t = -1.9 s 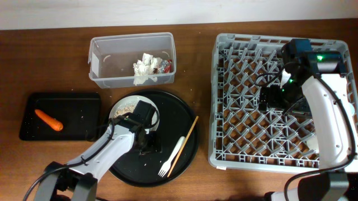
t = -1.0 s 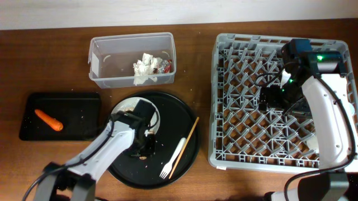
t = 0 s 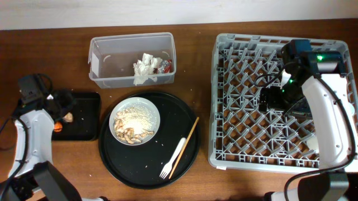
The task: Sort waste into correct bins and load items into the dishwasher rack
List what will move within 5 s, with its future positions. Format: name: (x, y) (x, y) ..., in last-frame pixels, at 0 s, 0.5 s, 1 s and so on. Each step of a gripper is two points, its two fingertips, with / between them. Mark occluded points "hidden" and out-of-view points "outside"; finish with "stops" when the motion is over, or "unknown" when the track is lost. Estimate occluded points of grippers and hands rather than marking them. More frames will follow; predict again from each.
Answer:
grey plate: (135, 121) (135, 121) (135, 121) (135, 121) (134, 122) (125, 120) (112, 115) (92, 108) (85, 104) (81, 101) (80, 95)
orange carrot: (49, 121) (47, 123) stops
rice and food scraps: (134, 124) (134, 124) (134, 124) (134, 124) (132, 125) (124, 122) (111, 117) (91, 112) (84, 114) (80, 117) (80, 117)
robot's left gripper: (53, 119)/(73, 101) (148, 111)/(163, 111) (155, 128)/(165, 129) (157, 130)/(167, 132) (159, 129)/(159, 129) (155, 126)/(155, 126) (144, 120)/(144, 120) (118, 103)/(118, 103) (107, 99)/(107, 99) (97, 92)/(97, 92) (90, 87)/(90, 87)

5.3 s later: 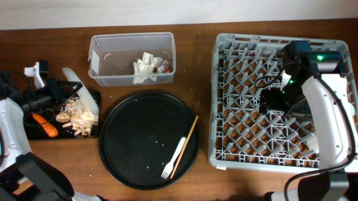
grey plate: (81, 91) (75, 89) (83, 88) (130, 110) (150, 127) (154, 132) (154, 132) (154, 132) (169, 124) (255, 64) (277, 64)
robot's left gripper: (82, 85)/(82, 85) (73, 84)/(73, 84) (74, 86)/(74, 86) (149, 109)/(149, 109) (169, 139)/(176, 142) (103, 128)/(125, 124) (75, 139)/(102, 124) stops
robot's right gripper: (264, 114)/(296, 119) (264, 114)/(296, 119) (264, 115)/(296, 120) (264, 115)/(296, 120) (264, 115)/(296, 120) (243, 112)/(273, 113) (170, 127)/(194, 115) (170, 133)/(186, 127) (176, 130)/(177, 130) (291, 64)/(291, 64) (311, 67)/(311, 67)

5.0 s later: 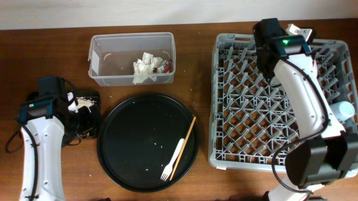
grey plate: (277, 64) (277, 73) (271, 73) (272, 72) (267, 72) (260, 71) stops
white plastic fork: (172, 160) (172, 160) (172, 160) (172, 160) (172, 160) (172, 160) (172, 160) (172, 160) (172, 160) (178, 165) (178, 165)
wooden chopstick: (183, 149) (183, 149) (183, 149) (183, 149) (183, 149) (183, 149) (183, 149) (183, 149) (183, 149) (197, 146) (227, 134)
robot's right gripper: (311, 67)/(311, 67) (295, 73)/(295, 73) (254, 82)/(267, 83) (302, 67)/(302, 67) (267, 73)/(267, 73) (274, 86)/(285, 88) (181, 135)/(198, 134) (182, 139)/(196, 139) (182, 137)/(192, 137) (189, 133)/(189, 133) (238, 114)/(238, 114)

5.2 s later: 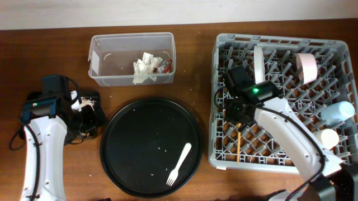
white plastic fork: (178, 165) (178, 165) (178, 165) (178, 165) (182, 164) (190, 151) (241, 118) (239, 125) stops
round black tray: (152, 147) (151, 147) (151, 147) (151, 147) (144, 148) (147, 151) stops
robot's left gripper: (78, 135)/(105, 121) (78, 136)/(105, 121) (78, 136)/(105, 121) (78, 136)/(105, 121) (78, 136)/(105, 121) (78, 136)/(105, 121) (78, 136)/(105, 121) (78, 136)/(105, 121) (118, 118)/(146, 120) (92, 127)/(123, 124) (86, 145)/(119, 144)
robot's right gripper: (240, 116)/(241, 116) (233, 106)/(245, 106) (180, 135)/(199, 134) (176, 164)/(192, 165) (180, 164)/(184, 164) (189, 149)/(189, 149) (242, 111)/(243, 111) (235, 122)/(247, 123) (245, 104)/(272, 108) (265, 117)/(297, 122) (275, 130)/(310, 134)

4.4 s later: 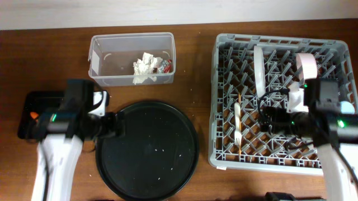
robot's left gripper: (96, 132)/(126, 127) (86, 145)/(119, 144) (86, 145)/(119, 144) (86, 146)/(119, 144) (86, 146)/(119, 144) (86, 146)/(119, 144) (85, 148)/(118, 146) (85, 123)/(118, 123) (90, 128)/(121, 127) stops
robot's right gripper: (259, 119)/(289, 124) (275, 130)/(310, 134) (276, 133)/(312, 136) (258, 118)/(289, 115) (251, 122)/(279, 120) stops

